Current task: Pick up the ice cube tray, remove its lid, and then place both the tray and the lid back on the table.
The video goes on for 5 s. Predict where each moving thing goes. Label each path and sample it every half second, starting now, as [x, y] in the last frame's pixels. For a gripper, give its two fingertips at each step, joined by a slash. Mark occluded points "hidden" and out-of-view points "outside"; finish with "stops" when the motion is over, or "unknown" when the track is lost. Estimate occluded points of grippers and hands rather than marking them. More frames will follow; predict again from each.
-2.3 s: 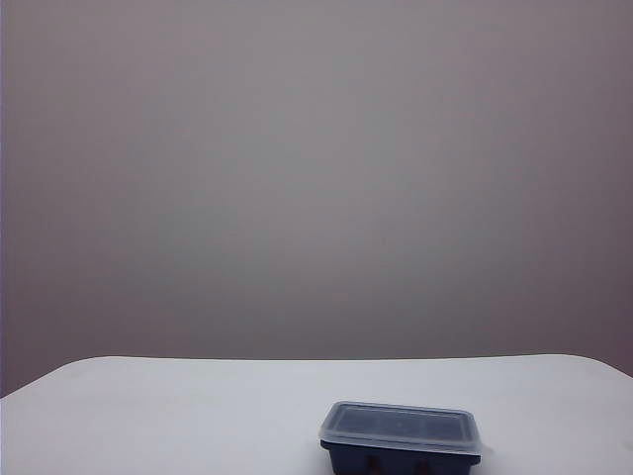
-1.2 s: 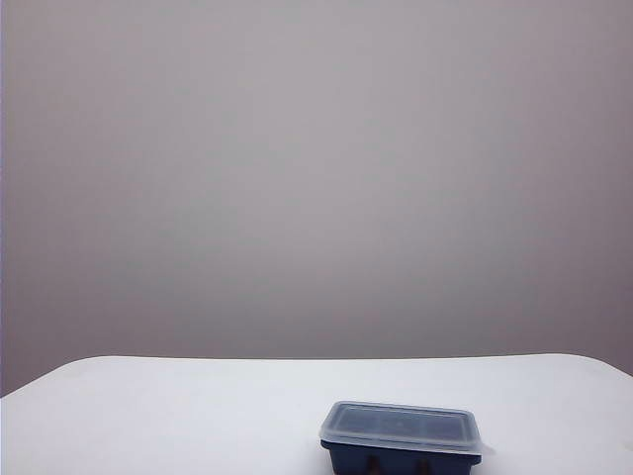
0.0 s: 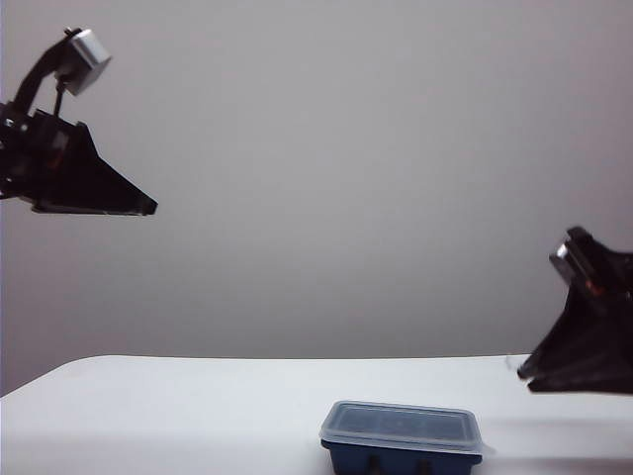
dark blue ice cube tray: [401, 442] [401, 442] [401, 442] [397, 443] [380, 431] [336, 253] [291, 179] [259, 165] [235, 155] [243, 152] [247, 153]
translucent plastic lid: [401, 427] [401, 427] [401, 427] [398, 427] [381, 415] [339, 237] [295, 161] [264, 147] [240, 134] [247, 130] [251, 133]
robot's left gripper: [147, 209]/[154, 207] [160, 205]/[166, 203] [187, 198]/[192, 196] [187, 198]/[192, 196] [186, 197]/[192, 196] [185, 188]/[203, 188] [199, 160]/[206, 166] [223, 155]/[230, 162] [225, 159]/[229, 156] [234, 164]/[235, 160] [231, 170]/[239, 171]
robot's right gripper: [523, 373]/[532, 385] [504, 381]/[527, 419] [467, 394]/[491, 428] [457, 416]/[482, 451] [447, 422]/[451, 428] [387, 221]/[388, 228] [368, 175]/[369, 182] [326, 169]/[327, 177] [302, 160]/[303, 169] [303, 154]/[306, 175] [347, 152]/[356, 204]

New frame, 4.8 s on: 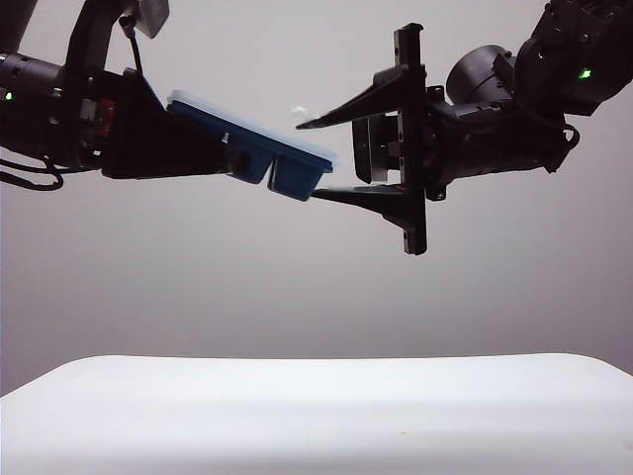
dark blue ice cube tray: [249, 150] [246, 157] [243, 172] [249, 181] [257, 174] [256, 177] [257, 180] [248, 191] [192, 233] [155, 308] [176, 403]
translucent plastic lid: [253, 129] [250, 139] [247, 154] [253, 162] [261, 155] [260, 158] [254, 150] [267, 156] [358, 255] [413, 374] [414, 429]
robot's left gripper: [238, 161]/[240, 159] [227, 163]/[239, 167] [223, 180]/[235, 184] [237, 189]/[248, 195] [236, 179]/[250, 186] [238, 181]/[251, 187] [235, 185]/[249, 193] [241, 196]/[253, 203] [202, 237]/[215, 249] [143, 345]/[154, 345] [160, 378]/[180, 387]
robot's right gripper: [303, 126]/[309, 189] [347, 173]/[359, 228] [340, 174]/[350, 223] [328, 157]/[336, 205] [330, 170]/[334, 194] [333, 177]/[334, 182] [325, 152]/[326, 157] [322, 127]/[322, 132] [412, 143]/[413, 147] [470, 347]/[472, 350] [476, 352]/[518, 406]

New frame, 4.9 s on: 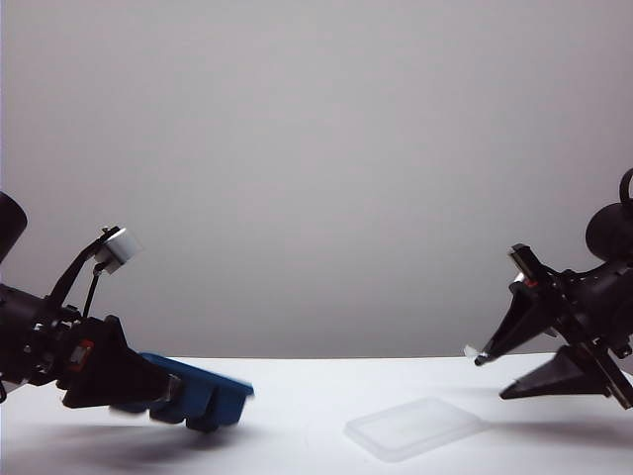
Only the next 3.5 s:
dark blue ice cube tray: [179, 393] [165, 437] stops
robot's left gripper: [160, 380]/[179, 391] [154, 231]/[188, 220] outside outside outside outside outside outside
robot's right gripper: [479, 361]/[504, 394] [486, 219]/[528, 264] [575, 32]/[577, 33] outside outside outside outside outside

